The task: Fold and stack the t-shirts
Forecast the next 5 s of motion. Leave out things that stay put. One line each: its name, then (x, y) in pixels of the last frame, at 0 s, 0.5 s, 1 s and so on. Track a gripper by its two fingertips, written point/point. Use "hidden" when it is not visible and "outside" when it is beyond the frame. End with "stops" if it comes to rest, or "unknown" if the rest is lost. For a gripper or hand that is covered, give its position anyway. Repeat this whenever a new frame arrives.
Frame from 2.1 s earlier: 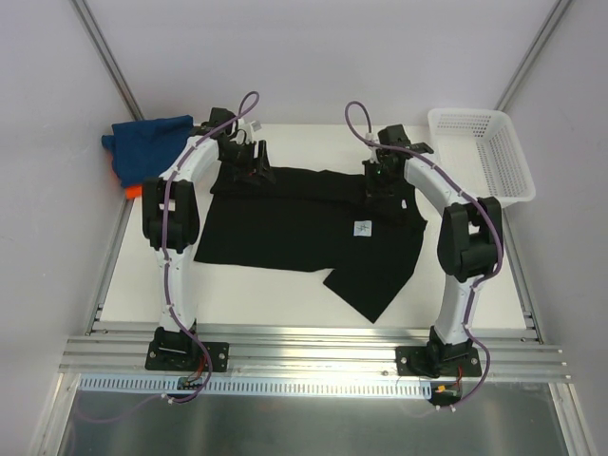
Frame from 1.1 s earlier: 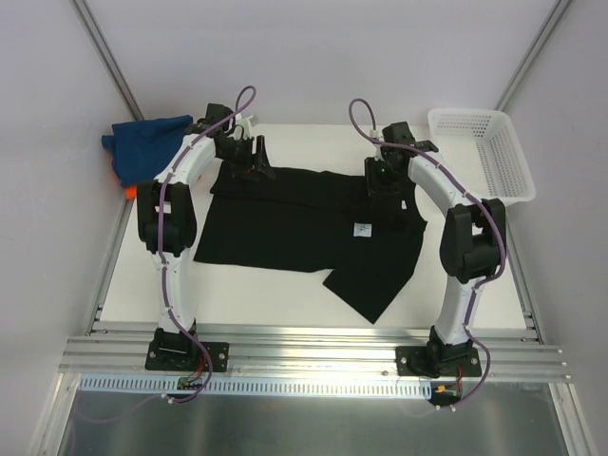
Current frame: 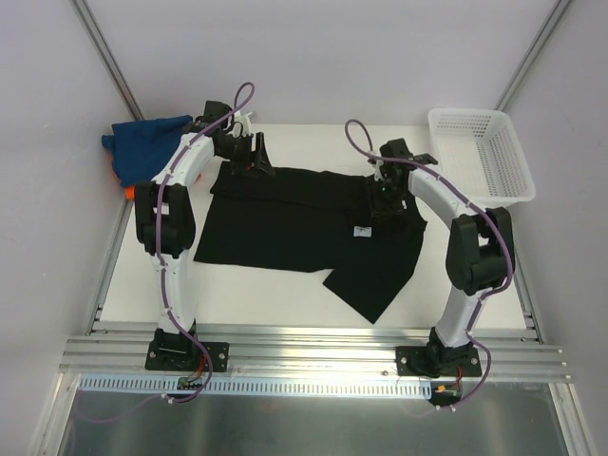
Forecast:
black t-shirt: (321, 229) (321, 229) (321, 229) (321, 229) (321, 229) (321, 229) (321, 229) (323, 227) (324, 219) stops
robot's left gripper: (260, 176)/(275, 173) (259, 174)/(274, 172) (259, 174)/(273, 172) (255, 180)/(273, 177) (237, 222)/(254, 218) (234, 229)/(252, 226) (243, 220)/(259, 215) (244, 219)/(259, 213) (245, 214)/(261, 208) (247, 210)/(262, 204) (241, 211)/(260, 205)
robot's right gripper: (370, 221)/(379, 220) (388, 210)/(398, 210) (387, 232)/(397, 232) (384, 226)/(394, 225) (372, 265)/(383, 265) (375, 265)/(387, 266) (377, 233)/(388, 236) (378, 230)/(389, 233) (377, 217)/(388, 219) (377, 212)/(388, 215) (380, 208)/(392, 210)

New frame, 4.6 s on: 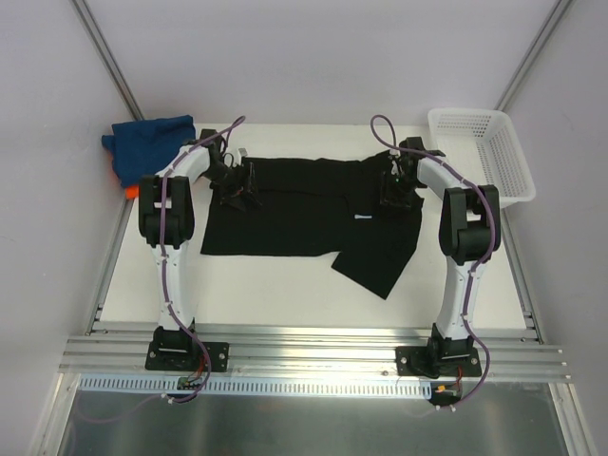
robot's left gripper: (247, 209)/(262, 203) (238, 210)/(257, 204) (218, 236)/(236, 230) (207, 239)/(225, 233) (204, 240)/(222, 233) (202, 238)/(220, 231) (200, 245)/(215, 239) (197, 254)/(209, 246) (203, 253)/(207, 250) (205, 249)/(205, 248) (203, 232)/(204, 231)
robot's right gripper: (377, 212)/(388, 215) (381, 209)/(394, 211) (376, 286)/(389, 287) (378, 295)/(391, 295) (378, 296)/(389, 297) (383, 294)/(383, 294) (384, 288)/(384, 288) (384, 285)/(384, 285) (384, 280)/(384, 280) (387, 274)/(387, 274) (396, 263)/(396, 263)

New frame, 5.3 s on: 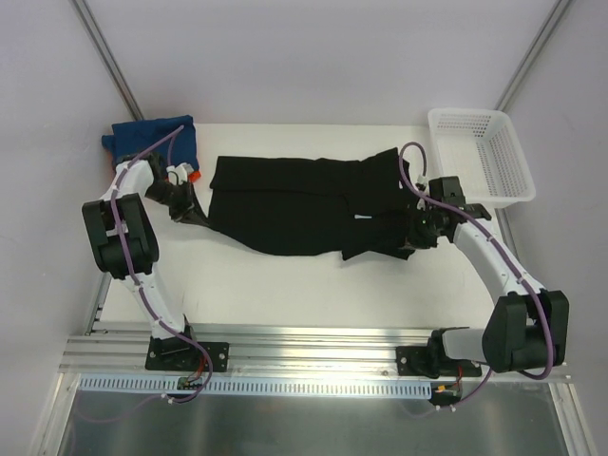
black t-shirt: (319, 205) (320, 200) (321, 195) (321, 192) (320, 190) (319, 189) (317, 187) stops
robot's left gripper: (209, 224)/(210, 224) (213, 206)/(214, 206) (221, 189)/(221, 189) (218, 181)/(219, 181) (216, 180)/(217, 179) (214, 175)/(214, 175) (215, 181)/(216, 181) (204, 179)/(225, 176) (203, 171)/(230, 167) (227, 172)/(247, 170) (228, 181)/(248, 179)
robot's right gripper: (400, 246)/(400, 246) (403, 224)/(403, 224) (403, 201)/(403, 201) (402, 188)/(402, 188) (400, 174)/(400, 174) (394, 172)/(394, 172) (393, 173)/(393, 173) (389, 169)/(395, 169) (381, 165)/(408, 165) (347, 184)/(370, 191) (347, 186)/(369, 194)

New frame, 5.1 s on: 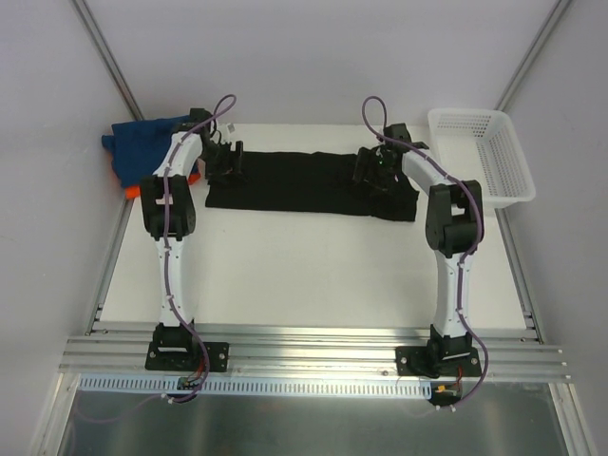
black t-shirt: (316, 183) (312, 193) (310, 198) (310, 199) (310, 199) (309, 199) (307, 201) (310, 206) stops
robot's left gripper: (229, 183)/(248, 180) (235, 220)/(254, 214) (248, 254)/(270, 251) (245, 236)/(267, 237) (250, 218)/(270, 217) (238, 209)/(257, 207) (237, 220)/(256, 217) (244, 249)/(264, 246) (256, 277)/(277, 277) (258, 252)/(280, 257) (236, 232)/(257, 231)
robot's right gripper: (348, 186)/(369, 195) (347, 178)/(368, 187) (342, 167)/(362, 177) (331, 161)/(351, 169) (335, 147)/(356, 156) (341, 157)/(361, 166) (342, 163)/(362, 174) (337, 159)/(356, 170) (334, 155)/(352, 166) (327, 155)/(346, 164) (337, 150)/(357, 160)

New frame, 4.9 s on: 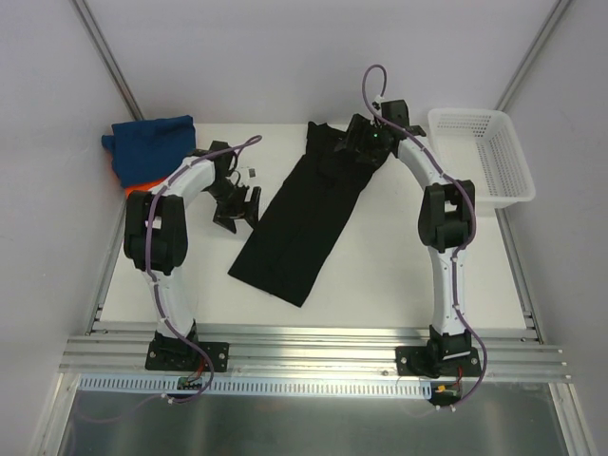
black t-shirt: (311, 210) (311, 210) (311, 210) (318, 220) (320, 220) (319, 220) (316, 221) (315, 221) (320, 216) (323, 212) (324, 212)
robot's left gripper: (237, 232)/(259, 231) (238, 240)/(259, 238) (242, 263)/(260, 258) (259, 283)/(270, 282) (279, 287)/(289, 289) (271, 290)/(280, 292) (280, 250)/(289, 252) (282, 266)/(290, 266) (284, 276)/(293, 275) (299, 282)/(307, 282) (285, 262)/(307, 269)
robot's right gripper: (336, 150)/(356, 160) (342, 152)/(362, 162) (342, 159)/(363, 169) (342, 159)/(361, 169) (344, 157)/(363, 168) (340, 151)/(359, 160) (339, 155)/(359, 165) (335, 164)/(355, 174) (335, 154)/(355, 164) (337, 151)/(356, 161) (344, 149)/(367, 158)

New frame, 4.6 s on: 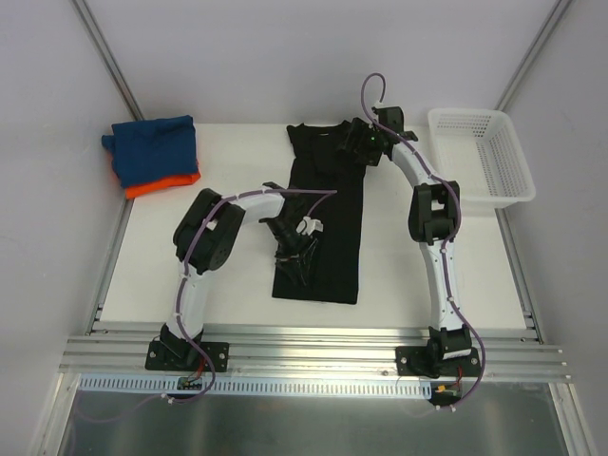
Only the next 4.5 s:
robot's left gripper: (298, 283)/(306, 283) (280, 246)/(303, 256) (255, 260)/(276, 262) (263, 263)/(278, 262) (267, 266)/(281, 264) (264, 268)/(279, 266) (269, 270)/(282, 267) (269, 276)/(282, 272) (270, 284)/(281, 280) (274, 282)/(280, 280)
robot's right gripper: (337, 151)/(356, 161) (349, 156)/(374, 166) (363, 271)/(391, 276) (360, 273)/(383, 280) (346, 263)/(375, 274) (346, 281)/(373, 289) (340, 283)/(365, 291) (334, 280)/(358, 288) (336, 289)/(355, 295) (336, 290)/(352, 295)

